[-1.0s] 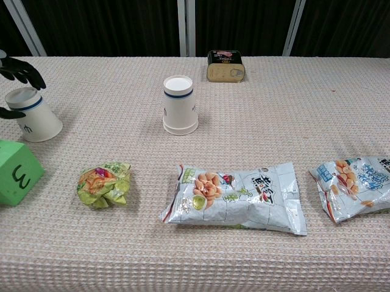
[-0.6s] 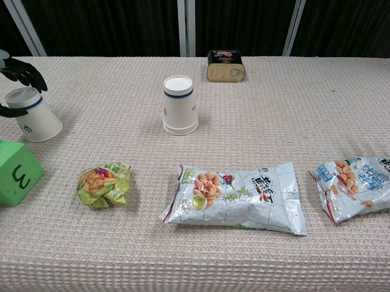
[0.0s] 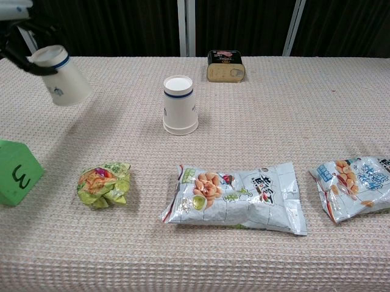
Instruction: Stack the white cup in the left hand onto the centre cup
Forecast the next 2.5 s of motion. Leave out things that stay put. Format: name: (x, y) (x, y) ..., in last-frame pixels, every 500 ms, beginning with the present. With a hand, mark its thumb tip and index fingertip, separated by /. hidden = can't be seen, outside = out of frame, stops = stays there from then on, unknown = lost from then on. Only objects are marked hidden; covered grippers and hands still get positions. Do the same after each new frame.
white paper cup with blue stripe: (62, 76) (152, 54) (174, 63) (177, 81) (180, 105) (179, 105)
black five-fingered robot hand: (57, 72)/(67, 46) (147, 47)/(155, 9) (171, 55)/(183, 17) (177, 77)/(191, 60) (163, 96)/(176, 72) (84, 63)/(96, 9)

